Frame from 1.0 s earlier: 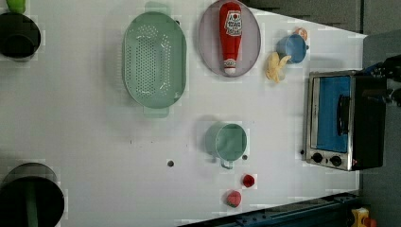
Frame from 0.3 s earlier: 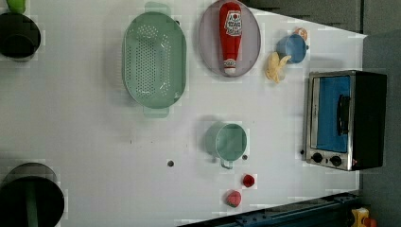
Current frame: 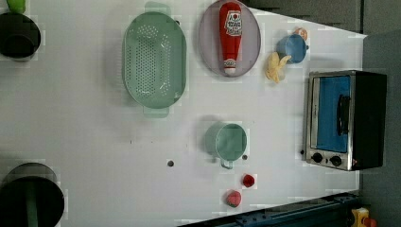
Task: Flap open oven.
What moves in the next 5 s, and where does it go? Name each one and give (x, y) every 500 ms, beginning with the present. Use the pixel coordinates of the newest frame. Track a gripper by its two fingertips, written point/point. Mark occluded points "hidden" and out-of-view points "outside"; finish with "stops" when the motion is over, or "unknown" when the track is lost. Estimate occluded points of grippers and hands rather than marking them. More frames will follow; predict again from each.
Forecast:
blue oven door with black handle: (333, 114) (333, 114) (333, 114) (333, 114) (333, 114) (333, 114) (332, 114) (329, 113) (314, 113) (301, 112) (299, 112)
robot gripper: outside (387, 138)/(389, 140) outside (377, 120)/(380, 122) (348, 120)/(351, 122) (346, 116)/(348, 117) (340, 118)/(342, 119) (329, 116)/(332, 117) (298, 113)/(301, 114) (281, 114)/(286, 114) (277, 114)/(283, 114)

